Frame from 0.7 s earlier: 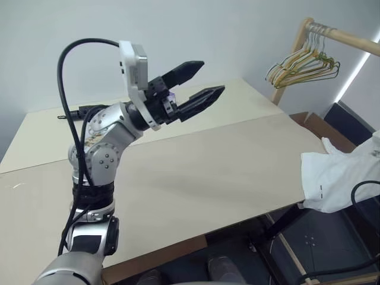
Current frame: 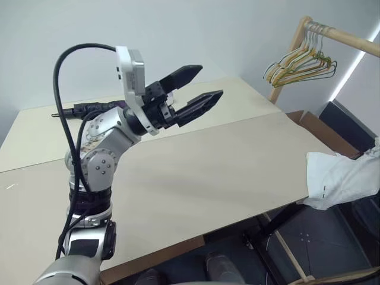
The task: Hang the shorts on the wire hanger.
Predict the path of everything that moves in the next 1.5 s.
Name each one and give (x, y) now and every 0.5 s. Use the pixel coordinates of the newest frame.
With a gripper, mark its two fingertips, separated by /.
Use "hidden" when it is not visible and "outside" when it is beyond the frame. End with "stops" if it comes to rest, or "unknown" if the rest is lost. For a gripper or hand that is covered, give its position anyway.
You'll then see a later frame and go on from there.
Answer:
white shorts: (347, 178) (346, 179) (344, 181) (344, 185)
left gripper: (202, 66)/(223, 91) (188, 82)/(208, 106) (170, 101)/(189, 125) (149, 128)/(166, 151)

